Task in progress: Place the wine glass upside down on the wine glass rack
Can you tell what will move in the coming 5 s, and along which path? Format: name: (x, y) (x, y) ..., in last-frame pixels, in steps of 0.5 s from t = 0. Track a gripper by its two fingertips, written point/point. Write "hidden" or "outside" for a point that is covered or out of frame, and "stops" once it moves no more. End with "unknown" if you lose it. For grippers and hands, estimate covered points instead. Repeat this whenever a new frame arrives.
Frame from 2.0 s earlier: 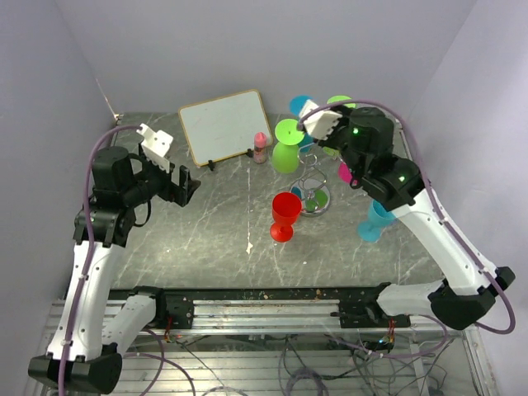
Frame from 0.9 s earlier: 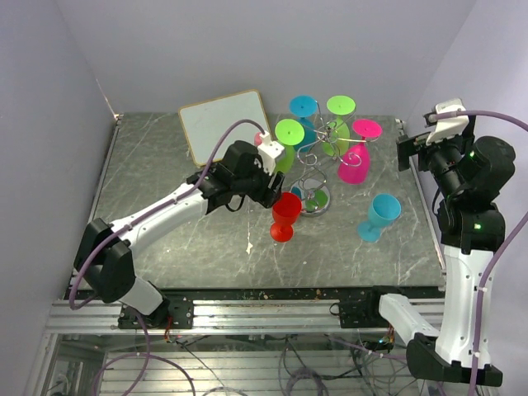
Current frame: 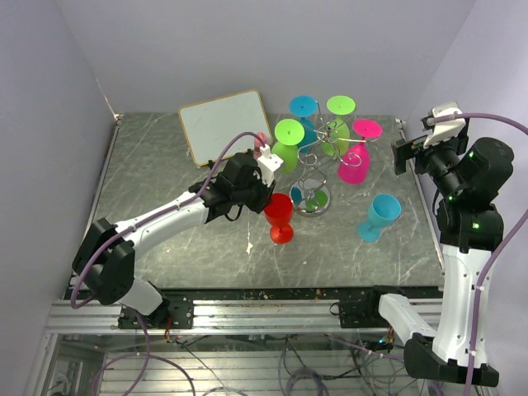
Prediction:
red plastic wine glass: (280, 216) (272, 221) (270, 225) (265, 224) (238, 196) (215, 167) (217, 137) (220, 129) (220, 128) (220, 130) (228, 129)
robot's left gripper: (269, 198)/(273, 202) (264, 205)/(264, 205) (262, 210)/(263, 211) (258, 210)/(258, 210) (220, 181)/(220, 181) (195, 152)/(195, 152) (191, 123)/(191, 123) (195, 115)/(195, 115) (195, 113)/(195, 113) (196, 115)/(196, 115) (194, 121)/(199, 125)
robot's right gripper: (393, 142)/(432, 127) (391, 142)/(430, 127) (390, 143)/(429, 127) (387, 144)/(424, 127) (378, 145)/(412, 123) (360, 136)/(383, 113) (293, 134)/(304, 110) (252, 140)/(262, 124) (251, 130)/(256, 125) (251, 123)/(253, 121) (257, 118)/(257, 118)

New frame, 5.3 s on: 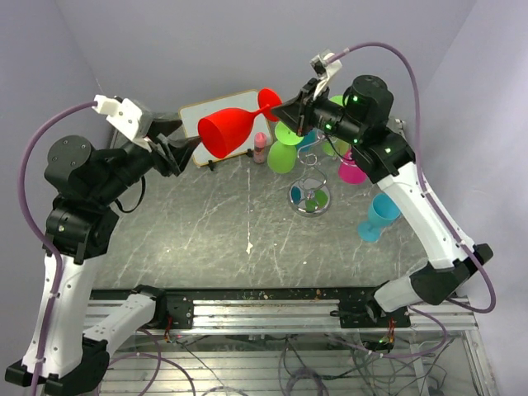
red plastic wine glass: (233, 128) (267, 149) (307, 188) (319, 185) (318, 180) (311, 177) (303, 177) (296, 179) (294, 183) (296, 187) (300, 188)
robot's left gripper: (180, 121)/(200, 137) (167, 142)/(196, 160) (169, 155)/(196, 172) (167, 154)/(195, 171) (169, 154)/(196, 171) (171, 154)/(197, 171) stops
robot's right gripper: (272, 109)/(273, 109) (303, 117)/(304, 116) (334, 152)/(335, 151) (343, 151)/(344, 150) (335, 145)/(335, 144) (325, 145)/(325, 144) (315, 146)/(316, 145) (310, 148)/(310, 146) (307, 150)/(307, 148) (309, 153)/(309, 152) (316, 154)/(316, 152)

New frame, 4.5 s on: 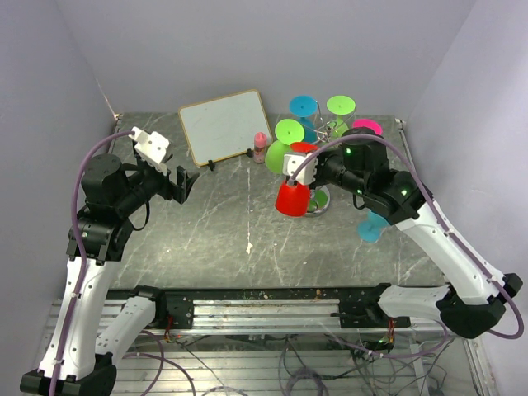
red plastic wine glass: (295, 187) (300, 188) (304, 189) (306, 184) (302, 181) stops
light blue plastic wine glass: (380, 216) (380, 216) (380, 216) (380, 216) (380, 216) (380, 216) (380, 216) (380, 216) (380, 216) (380, 216) (388, 205)
robot's left gripper: (172, 155)/(198, 173) (173, 155)/(199, 173) (174, 155)/(199, 174) (174, 155)/(199, 174) (174, 154)/(199, 174) (173, 154)/(199, 174) (171, 154)/(199, 173) (165, 160)/(194, 177) (166, 164)/(194, 181) stops
robot's right gripper: (309, 153)/(309, 151) (315, 154)/(316, 152) (317, 157)/(317, 155) (318, 160)/(319, 152) (320, 166)/(322, 150) (325, 182)/(332, 145) (360, 173)/(387, 140) (399, 187)/(435, 181) (395, 202)/(419, 199) (398, 205)/(409, 203) (396, 206)/(400, 206)

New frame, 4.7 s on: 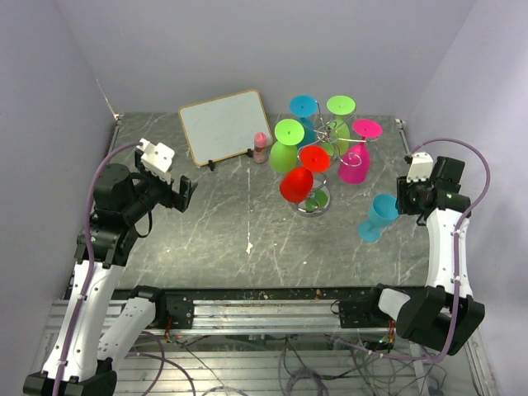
light blue plastic wine glass: (380, 216) (393, 199) (406, 182) (426, 145) (420, 96) (364, 78) (302, 92) (261, 116) (257, 120) (257, 123) (256, 130)
robot's left gripper: (169, 166)/(196, 183) (165, 166)/(193, 183) (163, 165)/(191, 182) (152, 156)/(184, 171) (158, 150)/(189, 163) (171, 142)/(198, 153) (181, 123)/(205, 133) (196, 124)/(214, 130) (212, 132)/(220, 134) (218, 134)/(223, 135) (221, 138)/(221, 138)
robot's right gripper: (397, 205)/(406, 205) (396, 206)/(400, 206) (401, 201)/(402, 201) (452, 139)/(453, 139) (457, 86)/(459, 86) (418, 61)/(419, 60) (308, 82)/(309, 82) (282, 98)/(283, 97) (277, 102)/(278, 101) (276, 106)/(276, 105) (276, 112)/(277, 109)

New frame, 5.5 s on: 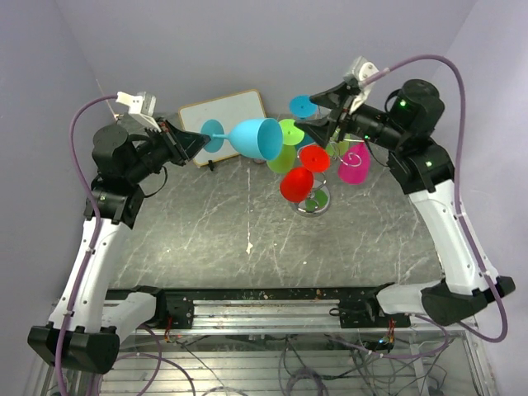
light blue plastic wine glass: (248, 138) (239, 132) (277, 131) (337, 152) (369, 184) (368, 181) (361, 164) (356, 162) (350, 169) (344, 171) (343, 180)
robot's left gripper: (209, 137)/(209, 137) (194, 122)/(194, 122) (232, 107)/(232, 107) (298, 105)/(298, 105) (377, 167)/(377, 167) (382, 162)/(382, 162) (366, 141)/(366, 141) (360, 139)/(360, 139) (355, 144)/(355, 144) (350, 145)/(350, 145) (349, 152)/(349, 152)
robot's right gripper: (295, 121)/(309, 98) (349, 110)/(376, 95) (401, 107)/(432, 107) (403, 146)/(427, 151) (406, 147)/(430, 151) (402, 148)/(425, 151) (401, 148)/(423, 151) (400, 148)/(422, 150) (400, 148)/(422, 150) (400, 147)/(422, 149) (397, 151)/(419, 153)

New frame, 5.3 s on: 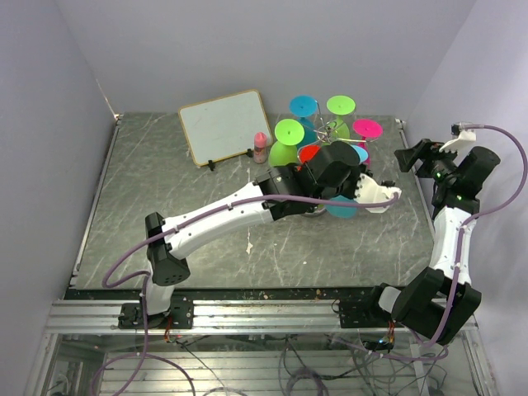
robot's left gripper: (353, 161)/(353, 161) (358, 168)/(358, 168) (359, 165)/(357, 170) (359, 164)/(357, 175) (360, 165)/(357, 178) (359, 171)/(351, 202) (310, 156)/(304, 195) (224, 142)/(238, 175) (146, 161)/(179, 169) (131, 166)/(165, 165) (118, 161)/(154, 160)
robot's right gripper: (397, 151)/(418, 153) (397, 151)/(418, 153) (397, 151)/(418, 153) (397, 151)/(418, 153) (397, 151)/(418, 153) (397, 151)/(418, 153) (397, 152)/(419, 153) (390, 154)/(411, 155) (382, 154)/(405, 154) (389, 150)/(420, 148) (398, 167)/(433, 168)

